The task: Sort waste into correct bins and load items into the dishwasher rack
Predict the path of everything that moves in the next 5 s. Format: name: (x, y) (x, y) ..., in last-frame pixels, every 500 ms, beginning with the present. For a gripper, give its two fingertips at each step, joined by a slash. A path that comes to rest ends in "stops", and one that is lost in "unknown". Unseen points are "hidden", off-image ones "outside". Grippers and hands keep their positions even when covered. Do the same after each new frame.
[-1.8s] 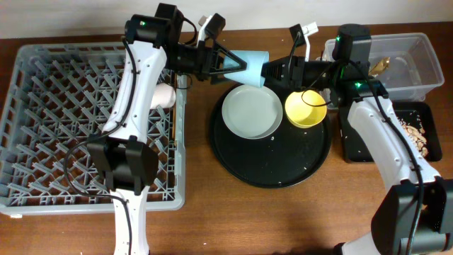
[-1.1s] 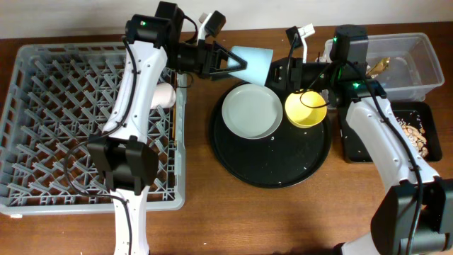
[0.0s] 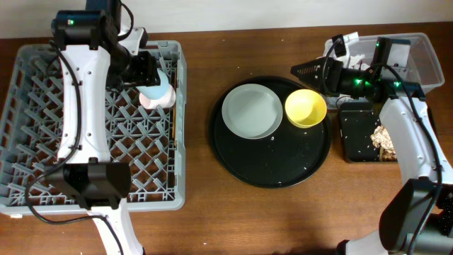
light blue cup: (153, 84) (156, 122) (159, 127) stops
pale grey plate: (252, 111) (252, 111) (252, 111) (252, 111) (252, 111) (252, 111) (252, 111) (255, 111) (228, 87) (117, 57) (91, 81)
yellow bowl: (306, 108) (306, 108) (306, 108) (306, 108) (306, 108) (306, 108) (306, 108) (308, 111) (311, 116) stops
robot's left gripper: (137, 86)/(159, 85) (141, 122)/(163, 120) (139, 125)/(171, 122) (183, 81)/(216, 90) (249, 108)/(270, 125) (233, 115)/(256, 123) (219, 113)/(239, 114) (232, 118)/(232, 118) (215, 70)/(215, 70) (83, 35)/(83, 35) (57, 64)/(57, 64)
robot's right gripper: (293, 70)/(300, 77) (293, 72)/(302, 79) (292, 74)/(302, 81) (333, 63)/(362, 76) (370, 65)/(403, 82) stops

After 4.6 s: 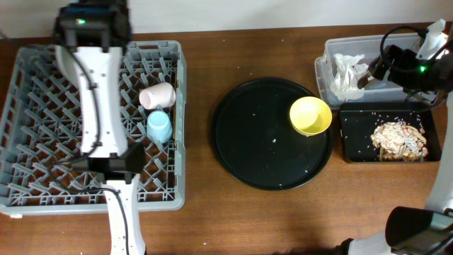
pale grey plate: (85, 60) (92, 86) (99, 89) (110, 88) (120, 87) (125, 86) stops
yellow bowl: (311, 116) (311, 116) (311, 116) (311, 116) (311, 116) (311, 116) (305, 121) (291, 133) (291, 145) (298, 155) (295, 152)
robot's left gripper: (62, 40)/(62, 40) (64, 70)/(64, 70) (69, 64)/(77, 69) (85, 47)/(117, 58) (216, 55)/(239, 63) (278, 105)/(296, 116) (287, 107)/(304, 118) (267, 118)/(281, 127) (254, 94)/(269, 105) (308, 136)/(320, 153) (311, 160)/(315, 166)

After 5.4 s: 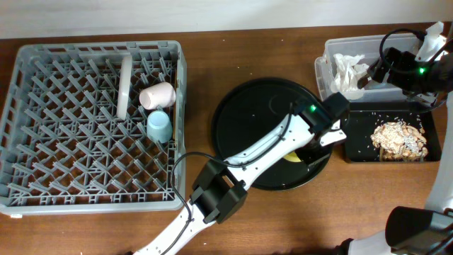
yellow bowl: (296, 145) (246, 91) (128, 114) (132, 133) (127, 127) (122, 132) (117, 137) (111, 145) (109, 150) stops
robot's left gripper: (308, 158)/(308, 158) (267, 95)/(267, 95) (145, 112)/(145, 112) (135, 127)/(135, 127) (128, 122)/(128, 122) (127, 124)/(127, 124) (118, 143)/(119, 135) (97, 151)/(99, 139) (60, 136)/(75, 125) (105, 91)/(143, 90) (110, 90)/(149, 91)
robot's right gripper: (369, 70)/(403, 87) (369, 71)/(403, 87) (369, 71)/(403, 87) (369, 71)/(403, 87) (369, 71)/(403, 87) (369, 71)/(403, 87) (368, 72)/(402, 88) (368, 71)/(402, 88) (368, 72)/(402, 87) (318, 83)/(354, 80) (342, 100)/(385, 96)

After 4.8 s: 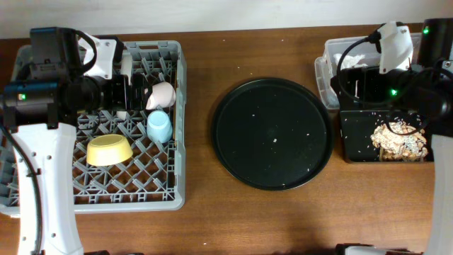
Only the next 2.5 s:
robot's left gripper: (111, 90)/(150, 91) (110, 91)/(149, 91) (110, 90)/(149, 91) (109, 91)/(149, 92) (106, 130)/(148, 139) (116, 160)/(155, 165)
robot's right gripper: (331, 82)/(373, 77) (332, 99)/(379, 89) (311, 157)/(348, 151) stops

